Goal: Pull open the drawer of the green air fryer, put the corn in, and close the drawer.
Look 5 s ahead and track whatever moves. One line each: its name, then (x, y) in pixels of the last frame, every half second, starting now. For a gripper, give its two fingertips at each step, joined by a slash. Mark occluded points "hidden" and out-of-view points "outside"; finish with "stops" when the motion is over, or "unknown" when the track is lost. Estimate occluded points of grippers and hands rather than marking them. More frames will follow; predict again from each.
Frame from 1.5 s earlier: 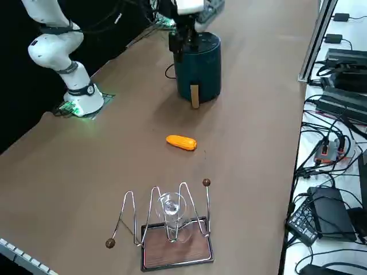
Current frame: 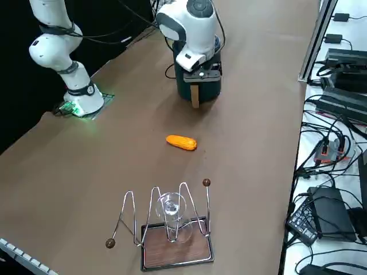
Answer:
green air fryer drawer with wooden handle: (197, 88) (197, 88) (197, 88) (197, 88) (196, 89) (196, 90) (196, 91) (195, 97) (194, 101) stops
gripper: (196, 84)/(217, 83) (194, 89)/(214, 89) (191, 88)/(211, 89) (189, 89)/(208, 90) (189, 91)/(207, 91) (194, 92)/(204, 93) (193, 96)/(203, 96) (191, 104)/(200, 104) (189, 107)/(199, 107) (190, 109)/(200, 108) (188, 109)/(205, 108)

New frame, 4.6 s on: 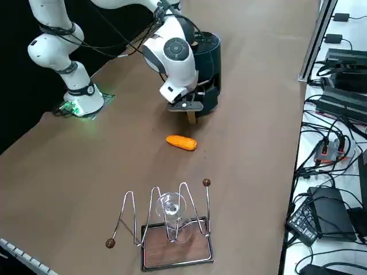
yellow corn cob: (182, 143) (182, 143) (182, 143) (182, 143) (182, 143) (181, 143) (185, 135) (190, 118) (192, 96) (192, 84) (191, 84)
gripper: (189, 109)/(200, 109) (186, 109)/(206, 108) (179, 116)/(200, 110) (175, 130)/(191, 116) (180, 146)/(192, 130) (182, 152)/(193, 137) (188, 149)/(194, 140) (194, 120)/(200, 110) (199, 95)/(204, 86) (197, 91)/(201, 81) (196, 90)/(201, 81)

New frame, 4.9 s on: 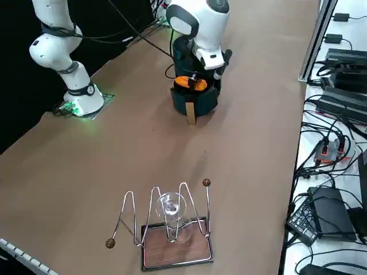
yellow corn cob: (191, 83) (191, 85) (192, 87) hidden hidden hidden (197, 88) stops
gripper: (196, 90)/(201, 81) (196, 91)/(200, 82) (195, 93)/(203, 79) (193, 96)/(202, 80) (183, 106)/(201, 95) (185, 106)/(206, 101) (183, 108)/(204, 107) (184, 107)/(205, 108) (185, 108)/(205, 109) (186, 110)/(205, 111) (187, 112)/(205, 114)

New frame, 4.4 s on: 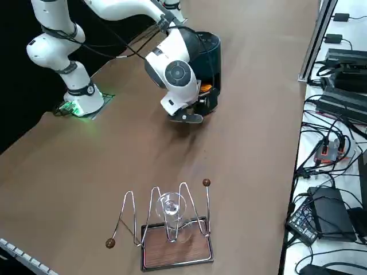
green air fryer drawer with wooden handle: (194, 101) (194, 101) (194, 101) (195, 101) (195, 100) (196, 97) (197, 94) (197, 93) stops
gripper: (185, 109)/(205, 110) (186, 112)/(205, 113) (188, 113)/(204, 115) (189, 113)/(203, 115) (192, 113)/(201, 114) (195, 108)/(204, 108) (196, 105)/(206, 105) (197, 102)/(207, 102) stops

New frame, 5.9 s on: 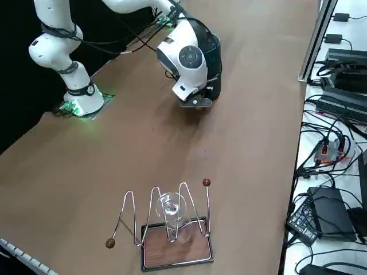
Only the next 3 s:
gripper: (198, 99)/(207, 99) (198, 99)/(207, 99) (196, 97)/(210, 97) (193, 93)/(213, 91) (179, 89)/(200, 82) (176, 71)/(194, 58) (174, 49)/(189, 35)

